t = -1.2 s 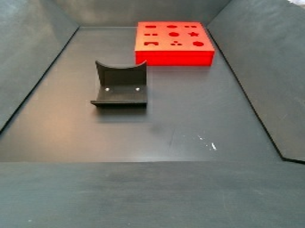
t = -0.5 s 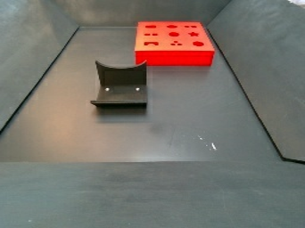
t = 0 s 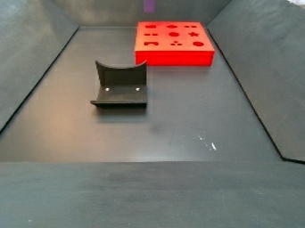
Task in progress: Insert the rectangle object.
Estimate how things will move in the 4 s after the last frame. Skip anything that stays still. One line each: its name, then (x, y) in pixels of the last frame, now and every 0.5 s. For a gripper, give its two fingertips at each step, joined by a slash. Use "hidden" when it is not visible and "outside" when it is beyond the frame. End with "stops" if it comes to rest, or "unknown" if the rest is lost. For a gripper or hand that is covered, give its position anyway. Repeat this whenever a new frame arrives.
purple rectangular peg: (149, 2) (151, 6) (150, 9) (150, 12) (150, 12) (150, 12) (151, 12) (152, 13) (151, 16)
robot gripper: outside outside (144, 1)/(157, 1) (143, 4)/(157, 4) (143, 4)/(156, 4) (144, 4)/(157, 4) (145, 5)/(158, 5) (146, 6)/(159, 6) (144, 9)/(157, 9)

